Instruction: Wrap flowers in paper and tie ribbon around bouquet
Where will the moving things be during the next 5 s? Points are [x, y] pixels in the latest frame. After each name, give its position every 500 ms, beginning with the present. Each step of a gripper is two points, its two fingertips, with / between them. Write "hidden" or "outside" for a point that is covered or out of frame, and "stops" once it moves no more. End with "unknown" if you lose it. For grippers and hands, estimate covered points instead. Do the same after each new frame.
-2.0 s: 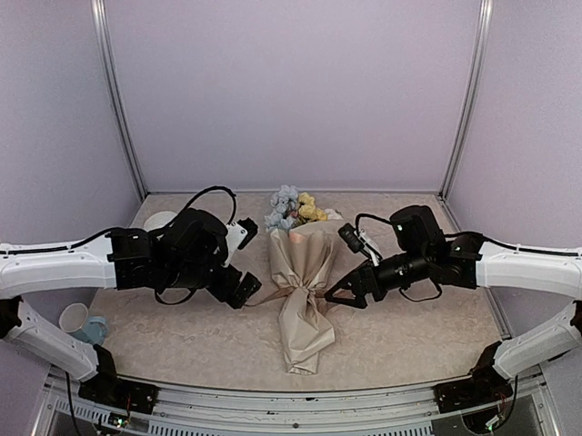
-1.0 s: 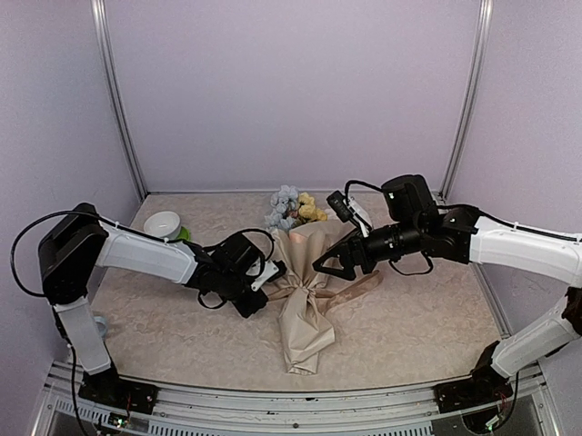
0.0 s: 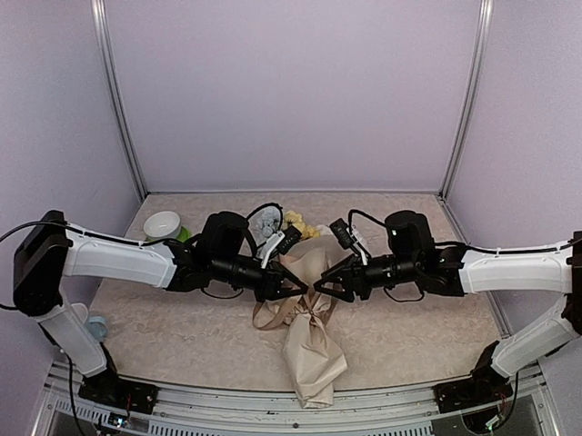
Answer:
tan satin ribbon: [289, 310] [289, 310] [288, 311] [289, 312] [295, 312] [297, 312] [297, 313] [301, 314] [309, 315] [312, 313] [314, 312]
robot's left gripper: [306, 289]/[306, 289] [312, 290]/[312, 291] [315, 292]/[315, 292] [300, 288]/[307, 295] [278, 288]/[284, 316] [298, 296]/[299, 327] [305, 305]/[305, 313] [304, 307]/[304, 307] [299, 311]/[300, 311] stops
robot's right gripper: [314, 287]/[322, 278] [310, 312]/[315, 307] [296, 312]/[303, 307] [297, 308]/[297, 308] [298, 312]/[298, 312] [303, 315]/[303, 314] [305, 311]/[305, 310] [320, 289]/[327, 278] [343, 289]/[359, 288] [333, 289]/[338, 289] [351, 279]/[351, 279]

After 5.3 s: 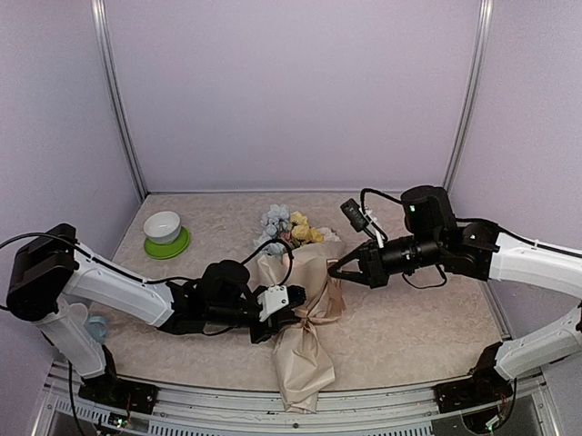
tan satin ribbon: [316, 311] [295, 285] [282, 306] [282, 309] [281, 313] [278, 312] [274, 310] [272, 310] [281, 314] [301, 320] [313, 329]
robot's left gripper: [299, 319]/[299, 319] [296, 325]/[296, 325] [296, 324]/[296, 324] [295, 323]/[295, 323] [293, 321]/[293, 321] [292, 320]/[293, 322] [241, 252]/[261, 263] [217, 290]/[236, 294] [256, 303]/[256, 303] [343, 319]/[343, 319] [367, 327]/[368, 352]
robot's right gripper: [330, 271]/[331, 271] [264, 223]/[264, 223] [212, 264]/[234, 256] [270, 240]/[285, 233] [297, 315]/[307, 300] [295, 312]/[296, 312] [295, 299]/[295, 298] [294, 296]/[294, 296] [295, 293]/[295, 293] [294, 283]/[295, 283] [294, 282]/[294, 282]

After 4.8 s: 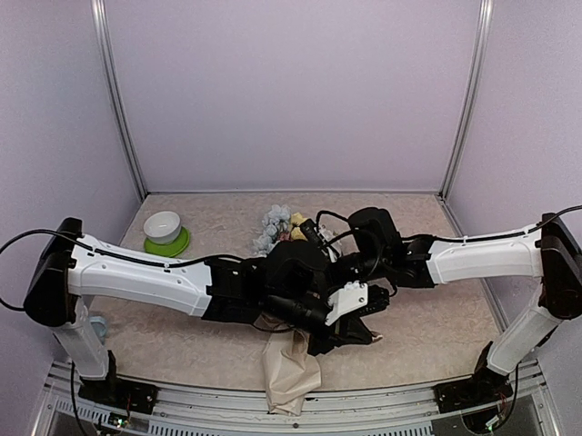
paper-wrapped flower bouquet: [294, 302] [294, 302] [294, 302] [292, 302] [291, 302] [291, 302] [291, 302] [291, 302] [291, 302] [294, 305] [297, 314]
tan satin ribbon: [312, 322] [314, 334] [312, 337] [310, 334] [309, 335] [308, 335] [308, 336] [308, 336] [308, 336] [305, 334] [302, 338]
robot's left gripper: [371, 340]/[371, 340] [343, 317]/[347, 358] [291, 278]/[301, 308] [266, 290]/[279, 315] [279, 294]/[286, 310] [286, 306]/[286, 306] [285, 309]/[285, 310] [282, 308]/[283, 308] [282, 308]/[282, 309] [283, 314]/[283, 315] [281, 320]/[282, 320]
robot's right gripper: [294, 282]/[294, 282] [295, 281]/[295, 281] [293, 283]/[293, 283] [277, 292]/[277, 292] [276, 294]/[276, 294] [276, 297]/[281, 295] [295, 296]/[300, 293] [288, 308]/[295, 304] [292, 312]/[293, 312] [299, 310]/[299, 310] [302, 320]/[302, 320]

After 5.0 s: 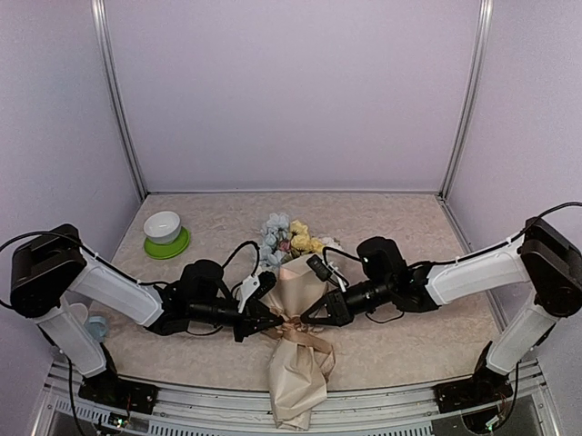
robot's left gripper: [281, 320]/[282, 320] [282, 320]/[282, 320] [282, 320]/[282, 320] [282, 320]/[282, 320] [277, 314]/[280, 321] [251, 290]/[262, 307] [300, 324]/[302, 333] [294, 333]/[295, 345] [291, 338]/[291, 338] [293, 332]/[293, 333] [290, 338]/[290, 338]
robot's right gripper: [302, 320]/[302, 320] [301, 301]/[306, 297] [306, 304]/[306, 304] [296, 326]/[296, 325] [294, 328]/[295, 328] [299, 322]/[299, 321] [301, 319]/[302, 317] [301, 321]/[302, 319] [301, 319]/[304, 315] [301, 320]/[302, 319] [302, 324]/[306, 319]

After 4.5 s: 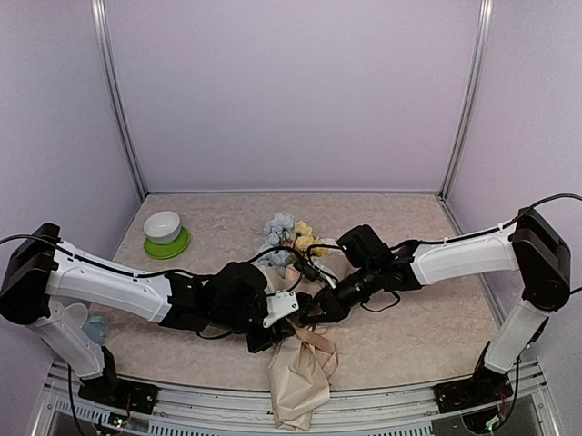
robot's left gripper: [293, 333]/[293, 333] [290, 338]/[290, 338] [291, 338]/[291, 338] [292, 337]/[292, 337] [295, 330]/[295, 330] [290, 315]/[290, 315] [292, 318]/[292, 318] [294, 321]/[294, 321] stops
robot's right gripper: [301, 320]/[302, 319] [302, 324]/[307, 320] [300, 313]/[306, 307] [301, 325]/[303, 324] [297, 320]/[297, 320] [295, 324]/[296, 323] [306, 302]/[313, 299] [313, 308]/[313, 308] [303, 323]/[304, 322] [298, 327]/[300, 326] [298, 328]/[298, 328]

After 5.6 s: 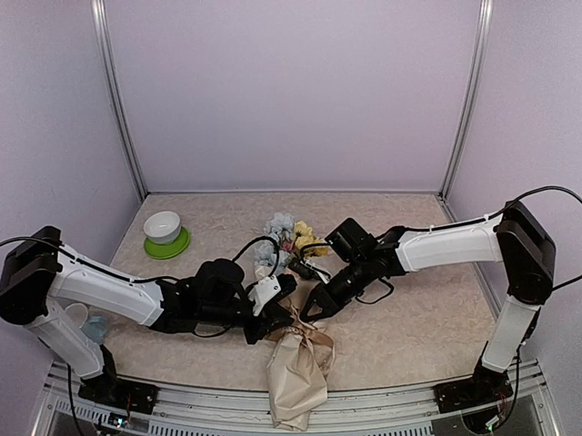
robot's left gripper: [290, 316]/[292, 321] [291, 316]/[295, 328] [293, 313]/[296, 325] [309, 323]/[309, 334] [301, 331]/[300, 342] [298, 323]/[298, 329] [291, 309]/[292, 320] [290, 313]/[290, 322] [289, 316]/[289, 317] [294, 314]/[294, 314] [287, 315]/[287, 315]
robot's right gripper: [301, 320]/[301, 320] [305, 314]/[306, 314] [305, 311]/[307, 310] [306, 315]/[307, 314] [304, 317]/[306, 316] [304, 318]/[306, 317] [309, 307]/[312, 305] [308, 306]/[312, 303] [306, 310]/[309, 308] [311, 313]/[314, 311] [306, 304]/[310, 302]

